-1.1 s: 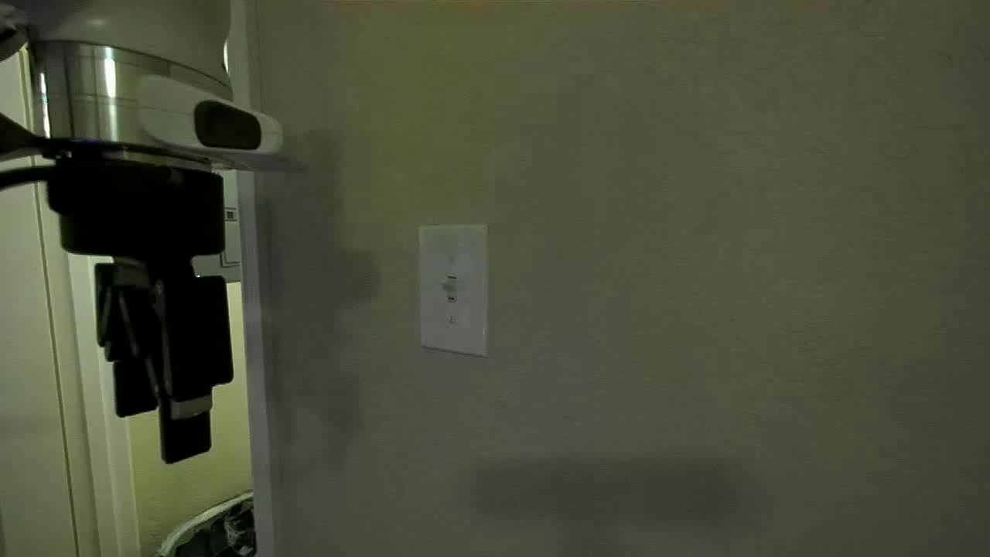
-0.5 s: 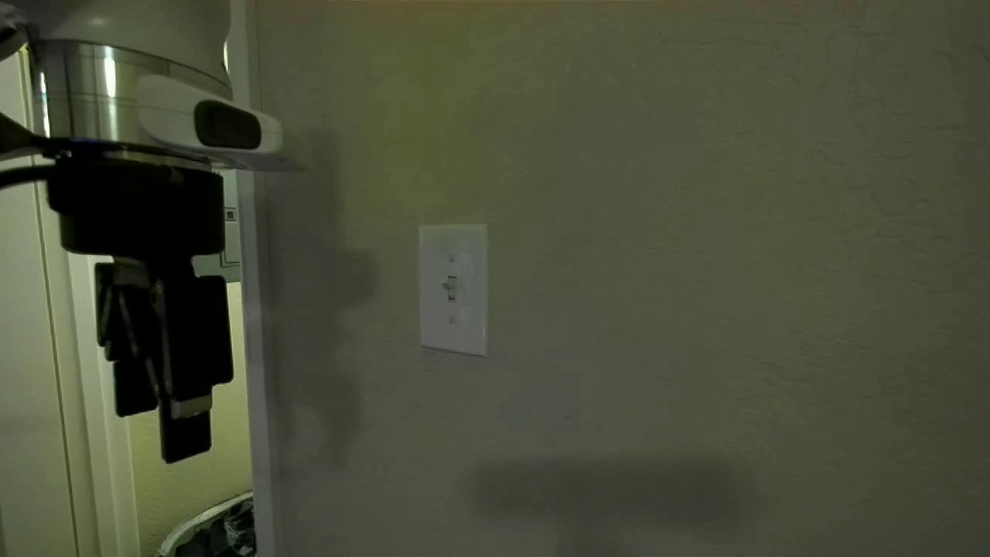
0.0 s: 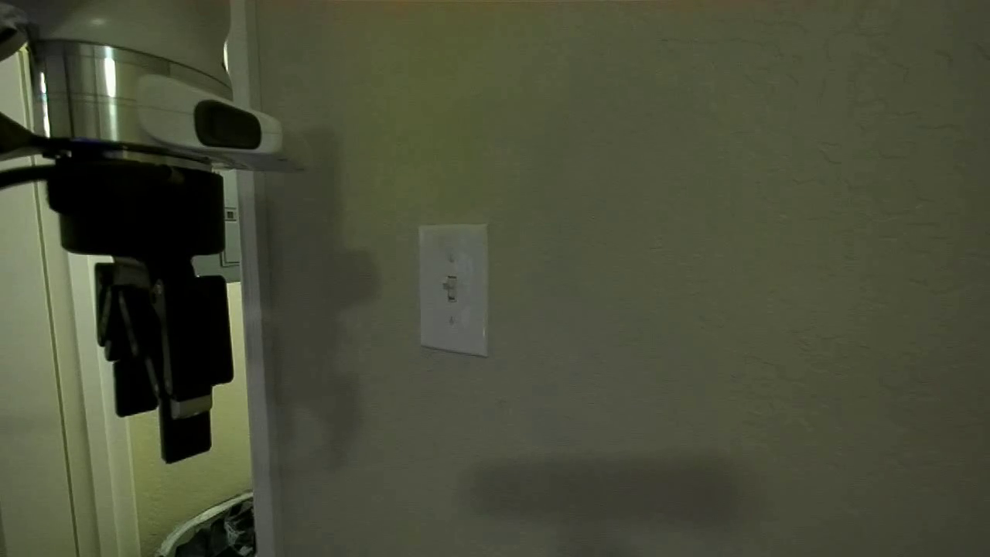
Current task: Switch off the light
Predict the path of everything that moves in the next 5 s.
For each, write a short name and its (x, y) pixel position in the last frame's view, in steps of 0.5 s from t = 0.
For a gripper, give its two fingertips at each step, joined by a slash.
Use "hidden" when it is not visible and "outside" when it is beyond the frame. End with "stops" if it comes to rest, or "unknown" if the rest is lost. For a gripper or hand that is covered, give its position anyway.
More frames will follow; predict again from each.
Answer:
gripper: (189, 455)/(140, 417) (201, 451)/(151, 414) (316, 416)/(257, 389) (411, 354)/(367, 347) (439, 295)/(430, 295) (452, 269)/(449, 269) (445, 263)/(442, 263) (443, 287)/(440, 286) (443, 305)/(440, 305) (430, 320)/(427, 319) (301, 409)/(298, 407)

